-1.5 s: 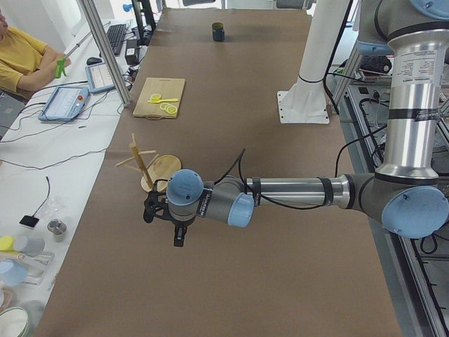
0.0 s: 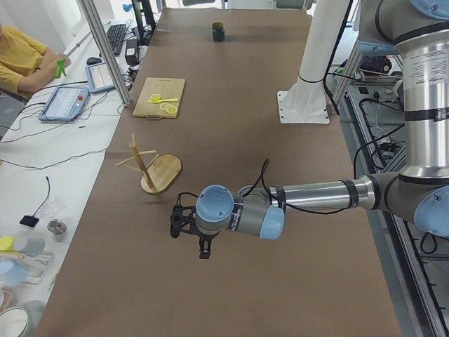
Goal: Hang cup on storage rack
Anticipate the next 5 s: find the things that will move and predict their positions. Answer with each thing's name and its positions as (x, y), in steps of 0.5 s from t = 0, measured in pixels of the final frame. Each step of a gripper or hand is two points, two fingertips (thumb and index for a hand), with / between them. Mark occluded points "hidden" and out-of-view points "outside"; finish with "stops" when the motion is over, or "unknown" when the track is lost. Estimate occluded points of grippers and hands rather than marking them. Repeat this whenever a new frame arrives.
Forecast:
dark teal mug with yellow inside: (218, 32) (218, 32) (218, 32) (218, 32) (218, 32) (218, 32) (217, 32) (214, 38) (211, 54) (215, 71) (226, 87)
robot's left gripper: (203, 251)/(205, 224) (203, 250)/(205, 223) (202, 250)/(205, 224) (202, 250)/(204, 224) (201, 249)/(204, 223) (201, 249)/(203, 222) (201, 248)/(203, 221) (201, 244)/(202, 217) (196, 235)/(199, 209) (194, 215)/(198, 191) (193, 177)/(199, 156)
robot's right gripper: (225, 2)/outside (229, 4)/outside (224, 4)/(224, 0) (211, 13)/(212, 9) (213, 25)/(213, 20) (216, 27)/(215, 22) (215, 26)/(215, 25) (210, 29)/(210, 29) (204, 49)/(204, 49) (211, 70)/(211, 69) (224, 85)/(223, 84)

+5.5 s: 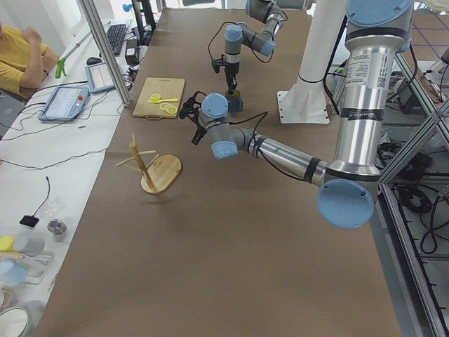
hand on the left: (22, 34)/(24, 29) (3, 30)/(3, 24) (1, 29)/(1, 23) (1, 29)/(1, 23) (2, 28)/(1, 22) (2, 28)/(0, 21) (2, 28)/(0, 21) outside outside outside outside
robot's left gripper: (196, 141)/(206, 125) (210, 127)/(220, 112) (226, 120)/(234, 106) (240, 116)/(247, 103) (244, 111)/(251, 99) (244, 111)/(251, 99) (243, 114)/(249, 102) (242, 111)/(248, 101) (242, 111)/(246, 104) stops
robot's right gripper: (228, 95)/(227, 94) (229, 97)/(227, 93) (217, 76)/(215, 71) (208, 43)/(206, 39) (207, 34)/(204, 30) (205, 27)/(203, 22) (208, 19)/(205, 14) stops

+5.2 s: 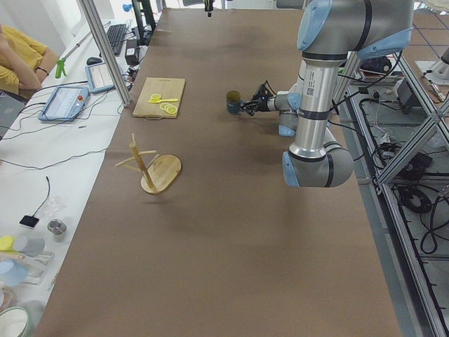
dark teal mug with yellow inside: (234, 103) (233, 95) (213, 95) (190, 97) (168, 101) (154, 111) (146, 117) (139, 123) (135, 130) (139, 136) (140, 138)
robot's left gripper: (241, 108)/(243, 106) (241, 103)/(243, 100) (232, 91)/(233, 87) (207, 92)/(207, 87) (183, 102)/(181, 98) (165, 109)/(162, 107) (156, 112)/(153, 110) (149, 119)/(146, 118) (147, 124)/(143, 123) (150, 132)/(146, 131) (152, 135)/(148, 134)

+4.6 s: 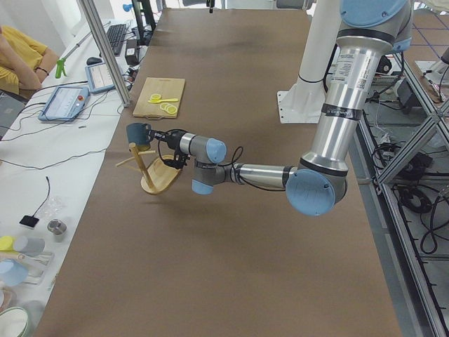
robot's left gripper: (150, 133)/(147, 132) (152, 136)/(148, 135) (154, 137)/(149, 136) (168, 140)/(153, 134) (183, 156)/(172, 143) (187, 182)/(184, 162) (176, 215)/(178, 192) (168, 248)/(176, 227) (160, 276)/(172, 259) (149, 288)/(164, 267) (172, 264)/(179, 239)

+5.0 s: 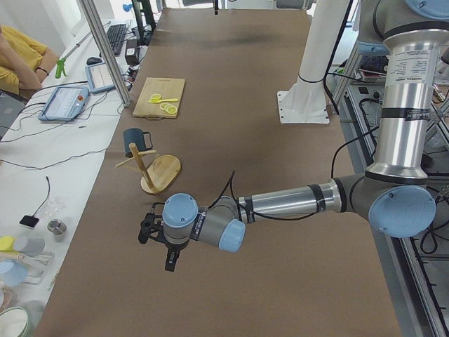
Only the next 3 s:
robot's left gripper: (170, 266)/(178, 241) (185, 241)/(185, 216) (187, 246)/(191, 220) (188, 255)/(194, 230) (189, 256)/(195, 230) (187, 253)/(192, 228) (183, 243)/(187, 218)

